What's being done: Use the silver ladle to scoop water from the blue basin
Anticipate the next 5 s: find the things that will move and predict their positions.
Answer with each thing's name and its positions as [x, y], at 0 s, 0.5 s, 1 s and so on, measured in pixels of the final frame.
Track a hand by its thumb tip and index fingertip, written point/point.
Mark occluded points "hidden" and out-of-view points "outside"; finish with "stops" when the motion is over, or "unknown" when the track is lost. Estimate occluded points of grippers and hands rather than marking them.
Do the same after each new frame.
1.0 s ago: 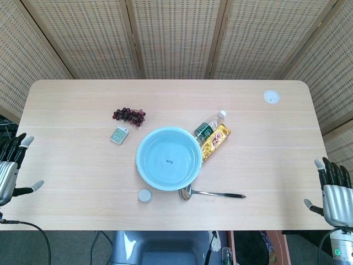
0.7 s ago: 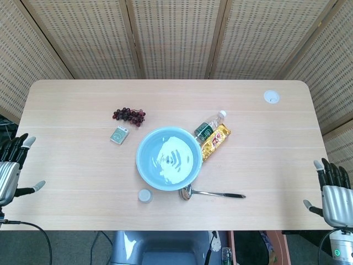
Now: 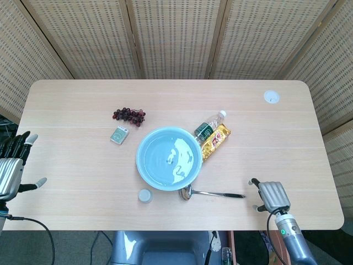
silver ladle with black handle: [210, 194] [210, 194] [210, 194] [210, 194] [210, 194] [212, 196] [216, 200] [219, 202] [217, 198] [212, 183] [194, 158]
right robot hand: [254, 206]/[250, 183] [236, 202]/[234, 185] [229, 202]/[227, 186] [229, 200]/[227, 189] [229, 198]/[227, 191] [230, 200]/[229, 193] [235, 201]/[234, 195] [239, 202]/[237, 196] [238, 196]/[237, 191] [234, 178]/[232, 172] [214, 153]/[211, 147]

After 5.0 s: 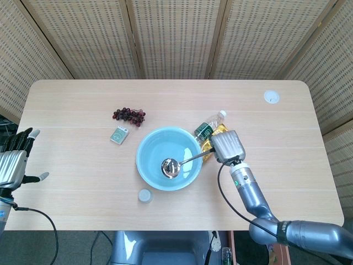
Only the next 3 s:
silver ladle with black handle: [194, 158] [189, 143] [190, 145] [192, 149] [192, 148] [188, 145] [189, 143]
right robot hand: [214, 153]/[211, 147] [202, 140]/[200, 133] [200, 141]/[197, 135] [200, 148]/[197, 141] [201, 146]/[199, 140] [202, 142]/[199, 135] [204, 139]/[201, 133]

